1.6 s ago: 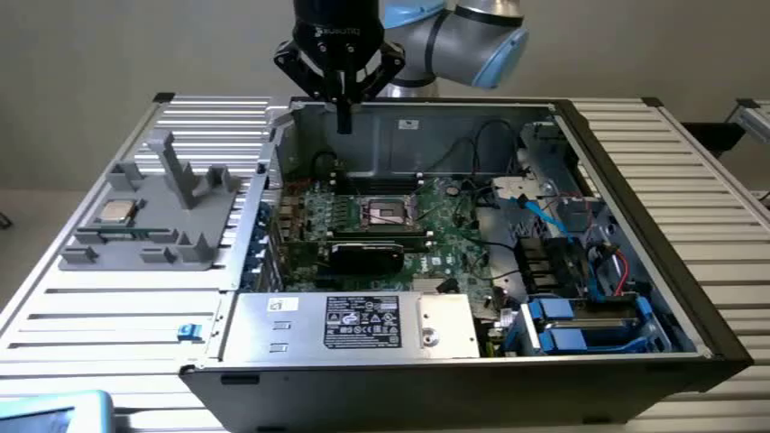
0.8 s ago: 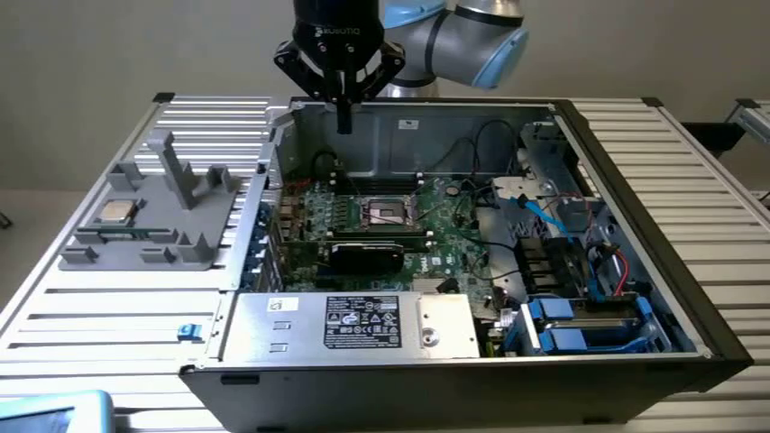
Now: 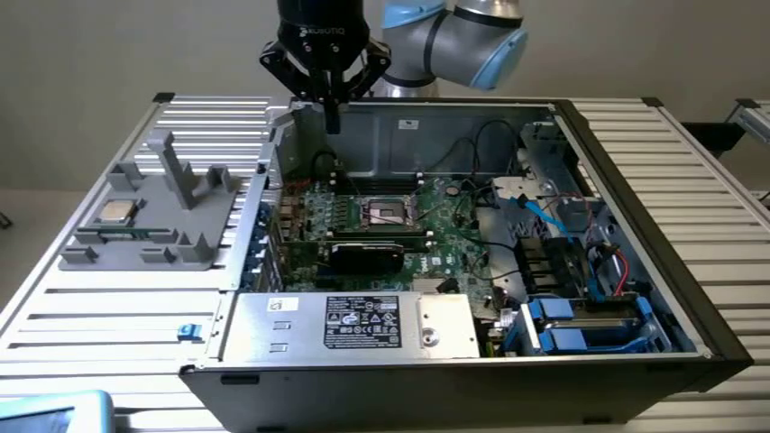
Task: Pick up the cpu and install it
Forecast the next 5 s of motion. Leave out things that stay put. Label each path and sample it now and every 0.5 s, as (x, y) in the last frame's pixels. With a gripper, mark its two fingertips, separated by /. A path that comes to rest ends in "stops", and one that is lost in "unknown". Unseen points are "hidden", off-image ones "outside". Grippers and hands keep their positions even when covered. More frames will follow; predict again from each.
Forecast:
gripper: (337, 130)/(336, 130) (319, 130)/(317, 130) (298, 130)/(297, 130) (278, 130)/(277, 130) (258, 131)/(257, 131) (238, 132)/(237, 132) (219, 131)/(218, 131) (202, 131)/(201, 131) (186, 129)/(185, 129) (172, 128)/(170, 128) (156, 128)/(155, 128)

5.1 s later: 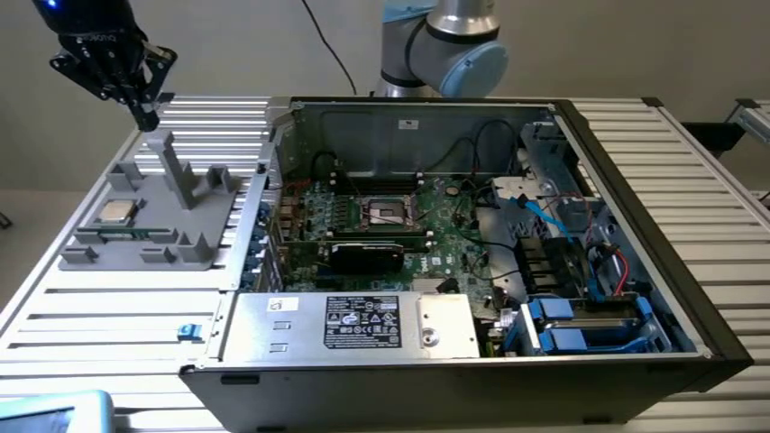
gripper: (153, 128)/(152, 128) (138, 128)/(137, 128) (124, 130)/(123, 130) (110, 132)/(109, 132) (94, 134)/(93, 134) (81, 131)/(80, 131) (77, 129)/(75, 129) stops

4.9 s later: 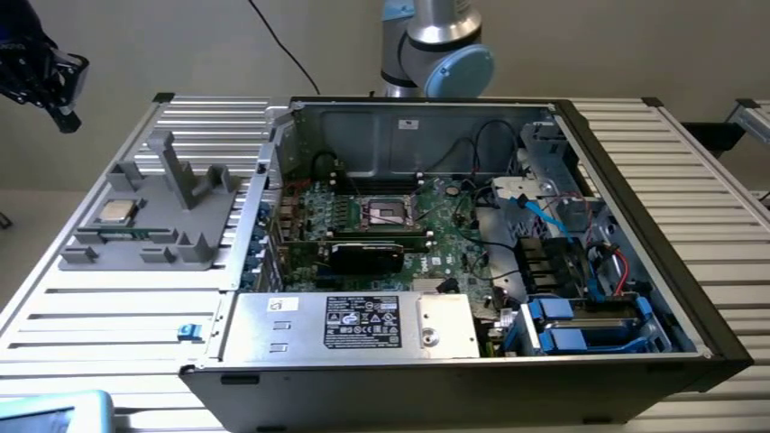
gripper: (73, 129)/(72, 129) (73, 129)/(71, 129) (79, 129)/(65, 129) (87, 128)/(56, 128) (88, 129)/(48, 129) (86, 133)/(46, 132) (88, 138)/(48, 137) (90, 143)/(51, 143) (94, 149)/(55, 148) (97, 154)/(58, 153) (102, 158)/(59, 158)

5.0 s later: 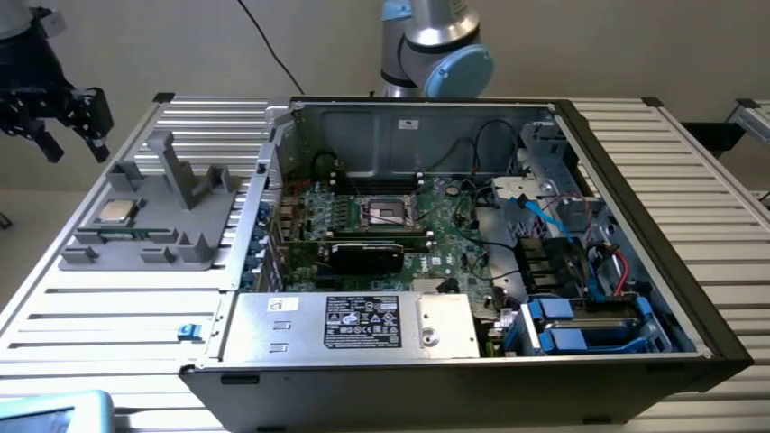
gripper: (102, 158)/(59, 158) (104, 164)/(61, 163) (106, 169)/(63, 168) (107, 172)/(64, 171) (109, 177)/(67, 176) (110, 180)/(68, 179) (113, 185)/(71, 184) (116, 188)/(75, 187) (119, 192)/(78, 191) (122, 196)/(80, 195) (125, 201)/(81, 200)

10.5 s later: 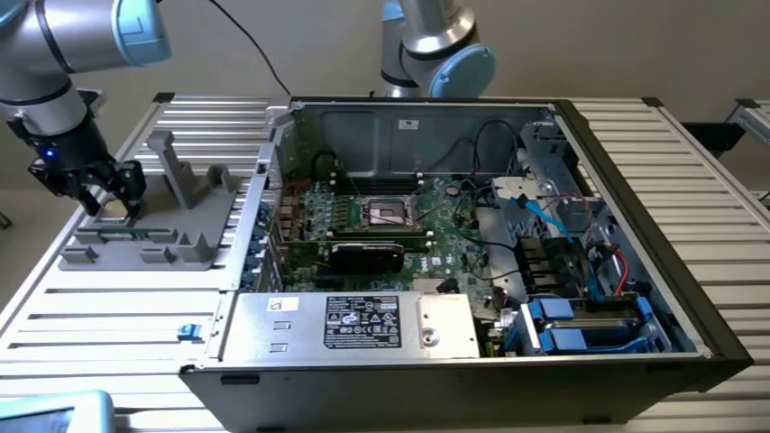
square silver CPU: (117, 210) (117, 210) (117, 210) (117, 210) (117, 210) (117, 210) (116, 210) (115, 210) (111, 204) (106, 197) (101, 190)
gripper: (134, 213)/(97, 212) (134, 213)/(97, 212) (135, 213)/(97, 212) (135, 213)/(97, 212) (135, 213)/(98, 212) (135, 213)/(98, 212) (135, 213)/(98, 212) (132, 214)/(102, 213) (131, 213)/(101, 212) (126, 204)/(95, 203) (119, 194)/(87, 193)

